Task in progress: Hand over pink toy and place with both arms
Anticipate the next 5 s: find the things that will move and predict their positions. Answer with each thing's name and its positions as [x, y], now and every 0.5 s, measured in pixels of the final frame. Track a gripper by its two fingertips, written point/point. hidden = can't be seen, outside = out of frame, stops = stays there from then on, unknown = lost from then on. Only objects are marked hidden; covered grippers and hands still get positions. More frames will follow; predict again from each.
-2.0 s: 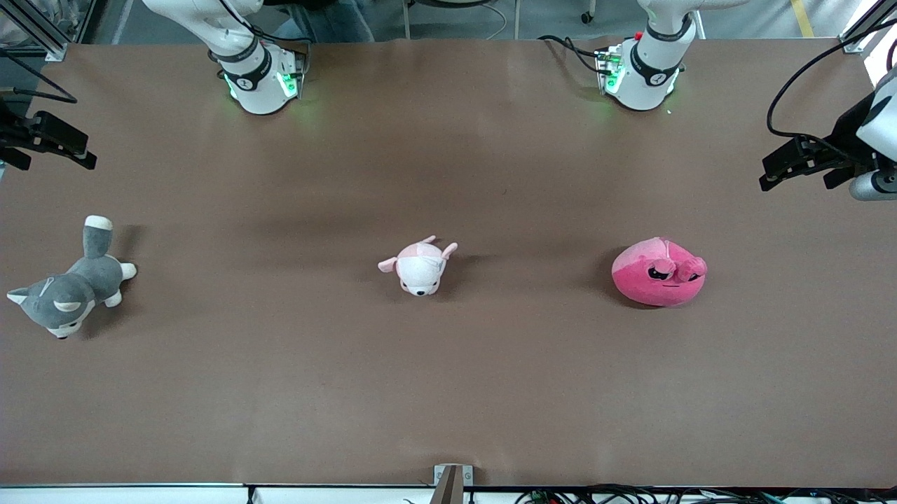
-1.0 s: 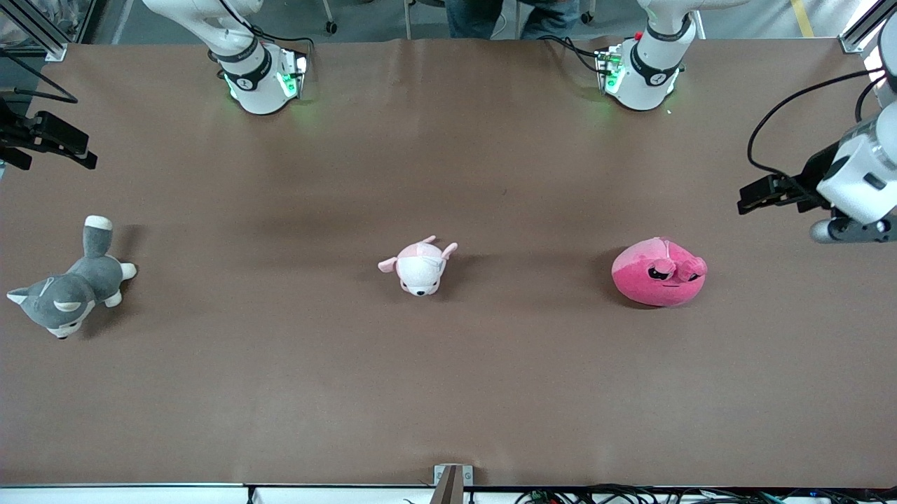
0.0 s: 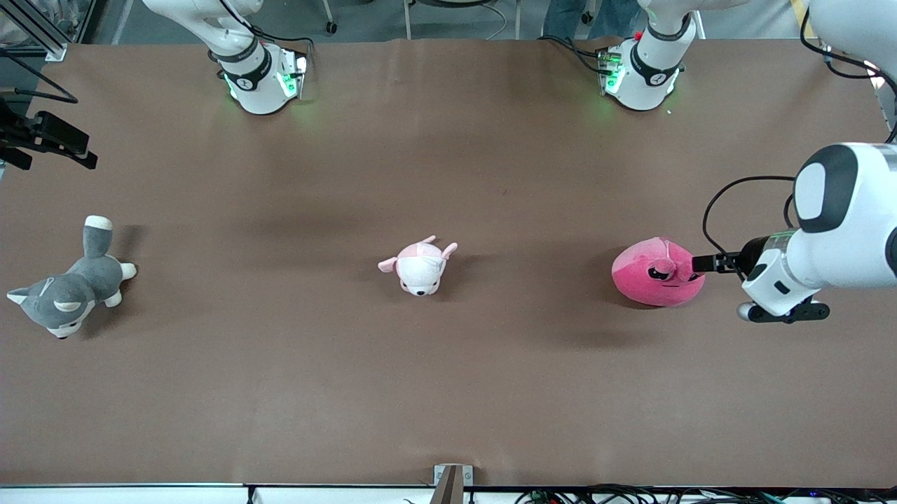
bright pink round plush toy: [659, 273] [659, 273] [659, 273] [659, 272] [675, 288] [643, 259] [537, 212] [472, 184] [417, 174] [377, 174] [376, 175]
robot's left gripper: [696, 266]/[741, 263] [685, 275]/[727, 273] [682, 276]/[715, 273] [690, 274]/[700, 273] [698, 276]/[702, 276] [673, 245]/[678, 245] [565, 189]/[571, 188] [486, 153]/[492, 152] [413, 142]/[418, 141] [377, 142]/[381, 140] [374, 142]/[379, 140]
robot's right gripper: [32, 164]/[93, 163] [32, 164]/[93, 163] [32, 164]/[93, 163] [31, 164]/[92, 163] [29, 164]/[90, 164] [45, 199]/[102, 200] [75, 221]/[122, 236] [185, 197]/[213, 235] [257, 168]/[276, 214] [297, 135]/[316, 181] [314, 125]/[335, 170]

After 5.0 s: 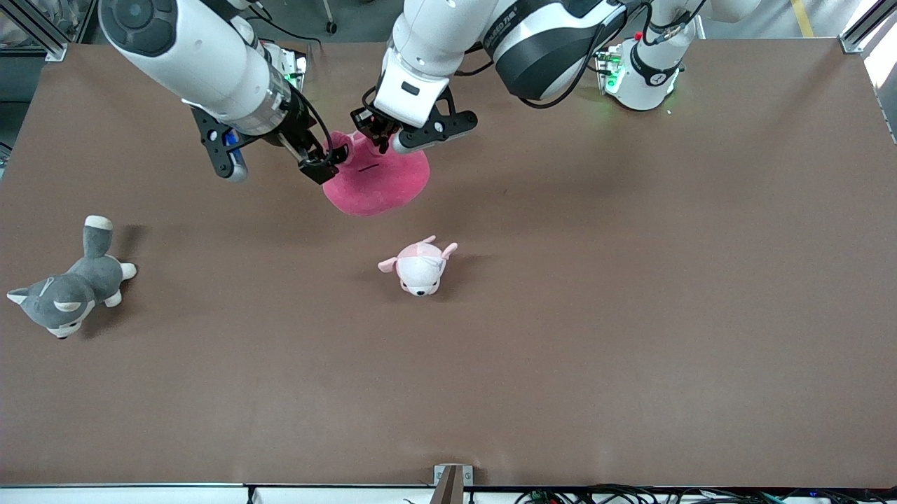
bright pink round plush toy: [376, 175] [377, 175] [377, 175] [376, 175] [375, 176] [327, 195] [262, 229] [248, 258] [249, 271] [247, 276] [247, 279]
robot's left gripper: [374, 142]/[379, 140] [374, 142]/[379, 140] [374, 141]/[379, 140] [374, 141]/[379, 140] [374, 142]/[379, 140] [364, 143]/[388, 136] [405, 116]/[456, 105] [523, 79]/[584, 75] [628, 77]/[694, 79] [740, 111]/[808, 117] [786, 154]/[851, 162]
robot's right gripper: [313, 126]/[333, 171] [320, 121]/[340, 162] [325, 124]/[344, 160] [333, 131]/[345, 155] [333, 147]/[336, 153] [295, 168]/[297, 175] [226, 206]/[229, 212] [211, 243]/[213, 247] [220, 253]/[222, 258] [182, 260]/[206, 275] [99, 277]/[146, 279]

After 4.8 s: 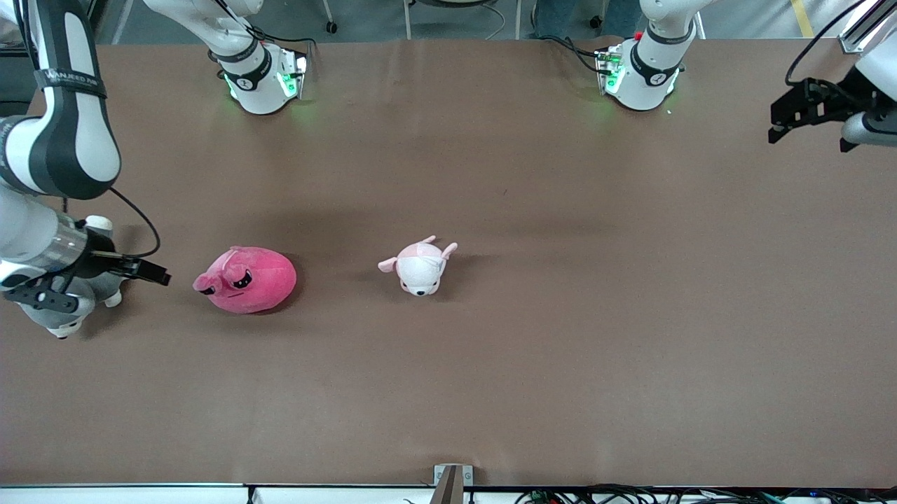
robot's left gripper: [771, 139]/[837, 146] [791, 166]/[854, 174] [814, 180]/[875, 185] [815, 186]/[874, 183] [816, 187]/[875, 183] [811, 188]/[870, 185] [798, 191]/[860, 187] [804, 191]/[866, 186] [811, 183]/[875, 177] [820, 169]/[886, 164] [817, 169]/[883, 165]
robot's right gripper: [124, 272]/[165, 280] [86, 265]/[136, 266] [67, 248]/[120, 249] [71, 249]/[126, 247] [66, 239]/[121, 237] [52, 201]/[107, 200] [51, 180]/[108, 178] [40, 169]/[99, 167] [42, 165]/[100, 163] [40, 166]/[98, 161] [44, 160]/[101, 155]

